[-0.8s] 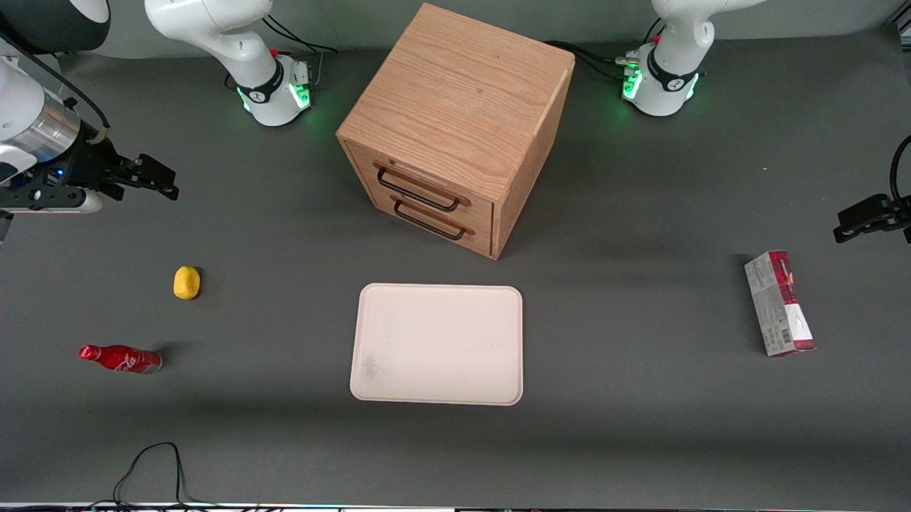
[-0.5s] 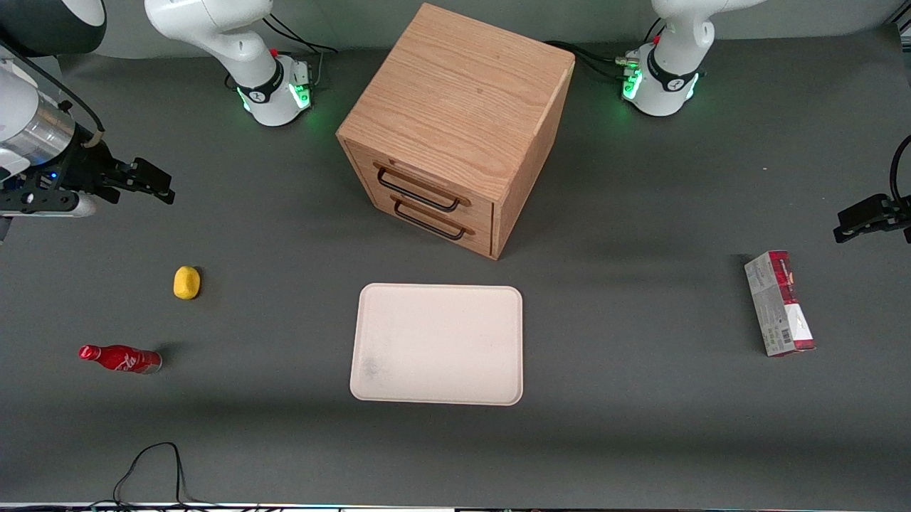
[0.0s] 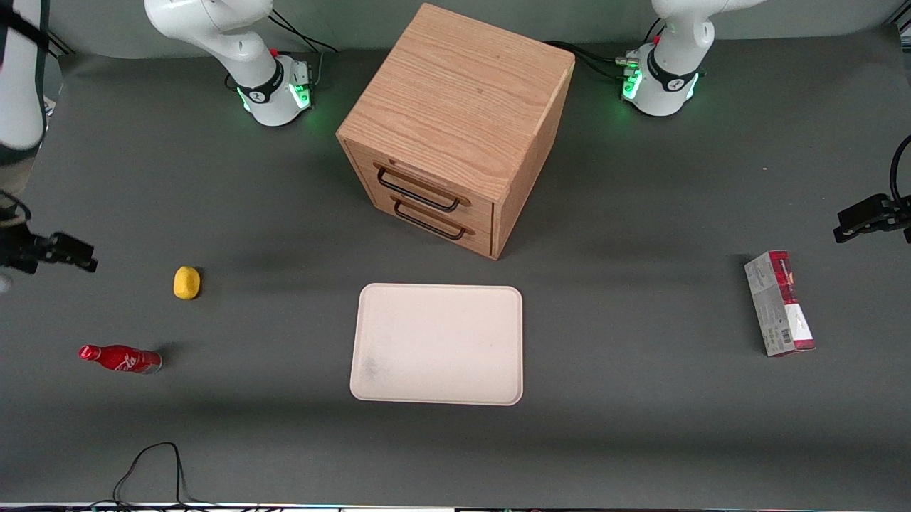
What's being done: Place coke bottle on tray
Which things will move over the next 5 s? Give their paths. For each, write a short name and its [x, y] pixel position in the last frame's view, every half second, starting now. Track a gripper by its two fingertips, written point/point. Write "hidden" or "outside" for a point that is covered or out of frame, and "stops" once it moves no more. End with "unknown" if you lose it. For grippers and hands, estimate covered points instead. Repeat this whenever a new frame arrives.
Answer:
red coke bottle: [124, 358] [124, 358] [124, 358] [124, 358] [124, 358] [116, 371] [134, 344] [222, 341] [302, 362] [365, 379] [364, 378]
gripper: [41, 269]/[96, 268] [64, 319]/[110, 311] [76, 349]/[120, 338] [84, 355]/[125, 343] [90, 356]/[117, 347] [87, 365]/[103, 359] [100, 344]/[116, 339] [213, 332]/[230, 326] [323, 368]/[339, 364] [348, 377]/[363, 374] [329, 381]/[366, 373]

